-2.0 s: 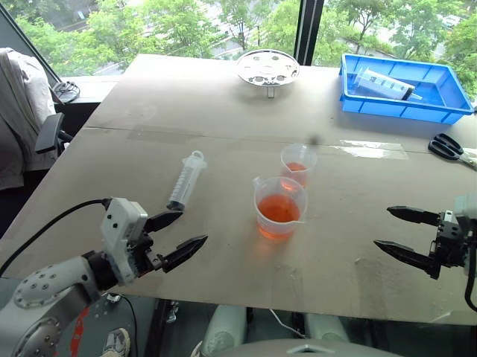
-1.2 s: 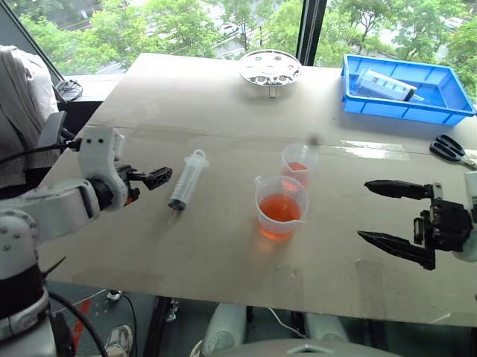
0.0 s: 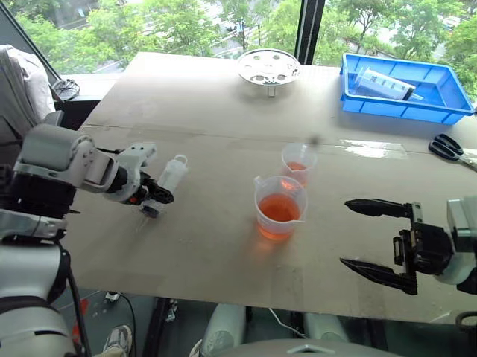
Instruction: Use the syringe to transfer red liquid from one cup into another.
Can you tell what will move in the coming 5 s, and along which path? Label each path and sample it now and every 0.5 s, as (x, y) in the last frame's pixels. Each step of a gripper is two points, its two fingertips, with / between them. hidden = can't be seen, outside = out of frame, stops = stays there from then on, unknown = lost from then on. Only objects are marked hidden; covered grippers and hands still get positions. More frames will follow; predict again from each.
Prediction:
clear plastic syringe with ring plunger: (164, 189) (164, 189) (165, 187) (260, 111) (279, 138) (286, 169) (288, 181) stops
left gripper: (174, 200)/(153, 197) (184, 186)/(165, 186) (184, 181)/(168, 180) (278, 103)/(262, 94) (295, 141)/(280, 124) (299, 179)/(288, 157) (300, 194)/(291, 171) stops
right gripper: (340, 259)/(344, 203) (329, 262)/(337, 206) (326, 259)/(337, 205) (340, 177)/(365, 145) (336, 162)/(366, 130) (324, 153)/(353, 121) (315, 155)/(342, 121) (308, 161)/(334, 126) (301, 167)/(325, 132) (299, 164)/(325, 129) (296, 158)/(323, 128)

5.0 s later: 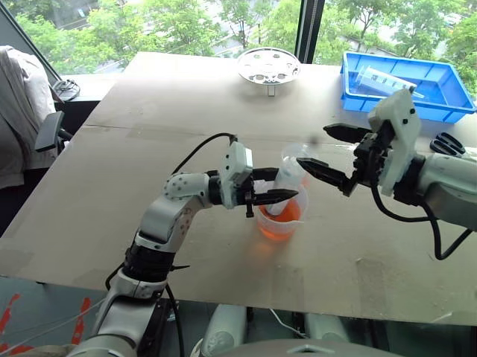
clear plastic syringe with ring plunger: (286, 182) (285, 180) (285, 177) (288, 179) (288, 176) (289, 174) (290, 171) (292, 170) (301, 162) (304, 123) (307, 84)
left gripper: (299, 193)/(290, 173) (298, 187)/(289, 169) (297, 183)/(287, 165) (300, 186)/(289, 168) (301, 184)/(290, 166) (302, 182)/(291, 165) (303, 180)/(291, 163) (305, 183)/(293, 166) (315, 177)/(302, 159) (320, 137)/(304, 120) (325, 97)/(307, 80)
right gripper: (296, 158)/(323, 128) (298, 154)/(305, 146) (294, 147)/(301, 139) (291, 149)/(296, 140) (292, 145)/(296, 135) (292, 141)/(296, 131) (292, 136)/(296, 126) (295, 130)/(299, 118) (306, 127)/(316, 107) (325, 124)/(344, 100) (344, 120)/(371, 93)

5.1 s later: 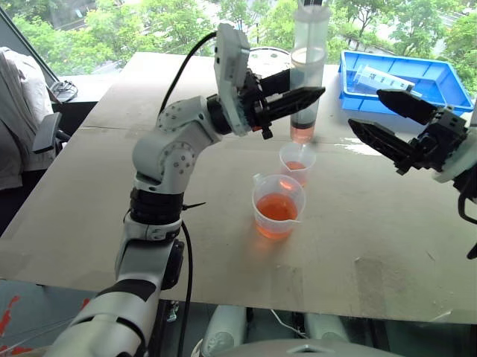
clear plastic syringe with ring plunger: (307, 76) (310, 101) (310, 118) (309, 123) (309, 118) (310, 118) (308, 124) (308, 133) (307, 134) (286, 104) (266, 74)
left gripper: (326, 89)/(308, 72) (324, 115)/(308, 99) (323, 128)/(309, 112) (322, 131)/(308, 116) (321, 126)/(307, 112) (322, 125)/(307, 111) (321, 131)/(307, 117) (321, 138)/(307, 124) (320, 137)/(305, 123) (300, 98)/(283, 89) (280, 58)/(261, 54)
right gripper: (348, 120)/(376, 91) (333, 103)/(361, 78) (319, 85)/(345, 62) (318, 80)/(333, 67) (322, 77)/(340, 64) (319, 70)/(333, 60) (313, 81)/(320, 73) (309, 98)/(314, 89) (303, 103)/(309, 96) (310, 117)/(322, 97) (318, 131)/(335, 97)

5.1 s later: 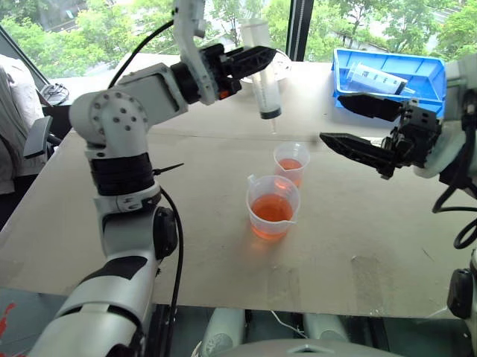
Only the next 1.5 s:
clear plastic syringe with ring plunger: (262, 68) (176, 168) (177, 194) (185, 193)
left gripper: (277, 51)/(257, 48) (190, 158)/(172, 155) (188, 177)/(167, 177) (179, 178)/(150, 171)
right gripper: (320, 134)/(338, 97) (330, 233)/(339, 188) (335, 256)/(344, 211) (347, 243)/(359, 204)

